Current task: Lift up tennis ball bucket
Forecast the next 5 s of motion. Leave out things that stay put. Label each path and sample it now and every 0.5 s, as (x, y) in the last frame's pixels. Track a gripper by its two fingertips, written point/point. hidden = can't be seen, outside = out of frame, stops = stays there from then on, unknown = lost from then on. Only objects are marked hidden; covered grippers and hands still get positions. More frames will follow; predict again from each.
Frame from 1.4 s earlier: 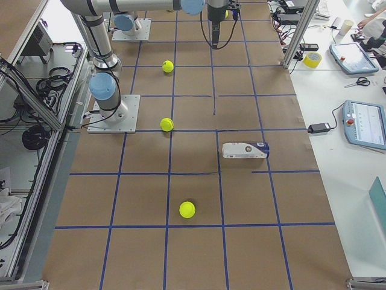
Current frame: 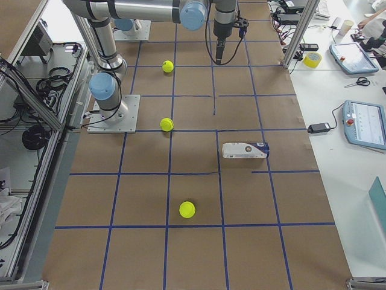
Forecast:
white tennis ball can: (245, 150) (245, 150) (245, 150) (245, 150) (245, 150) (245, 150) (246, 142) (247, 131) (246, 116) (241, 92) (236, 69)
robot's right gripper: (220, 50)/(218, 62) (236, 85)/(234, 98) (245, 125)/(244, 140) (247, 136)/(248, 151) (244, 140)/(246, 155) (241, 145)/(243, 160) (240, 145)/(242, 159) (242, 141)/(244, 152) (242, 112)/(246, 122) (237, 82)/(244, 90) (230, 68)/(239, 72)

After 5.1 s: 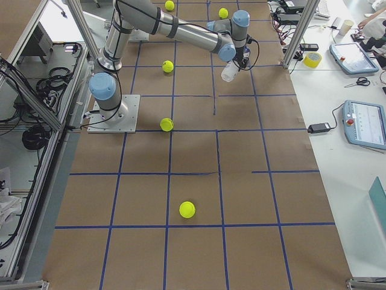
white tennis ball can: (235, 65) (227, 59) (220, 52) (215, 50) (214, 52) stops
robot's left gripper: outside outside outside outside outside outside outside outside (217, 13)/(220, 12) (219, 27)/(220, 23) (218, 36)/(219, 30)
robot's right gripper: (229, 67)/(238, 71) (217, 60)/(227, 61) (213, 53)/(221, 52) (210, 54)/(219, 52) (207, 56)/(219, 56) (207, 54)/(220, 53) (210, 45)/(225, 45) (223, 46)/(237, 50) (223, 42)/(234, 51) (212, 42)/(217, 54) (210, 44)/(214, 56)

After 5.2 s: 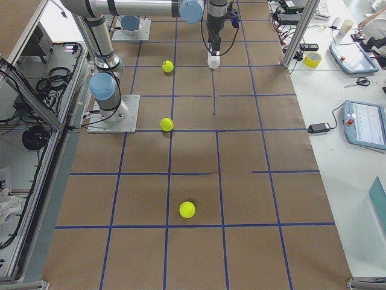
white tennis ball can: (213, 53) (214, 53) (214, 53) (214, 53) (220, 46) (227, 38) (234, 30) (233, 33) stops
robot's left gripper: (217, 38)/(218, 33) (214, 41)/(215, 36) (212, 42)/(214, 37) (213, 42)/(213, 40) (220, 33)/(220, 33) (230, 23)/(230, 23) (234, 21)/(234, 21) (232, 25)/(232, 25) (231, 26)/(231, 28) (230, 18)/(231, 25) (227, 8)/(227, 16)

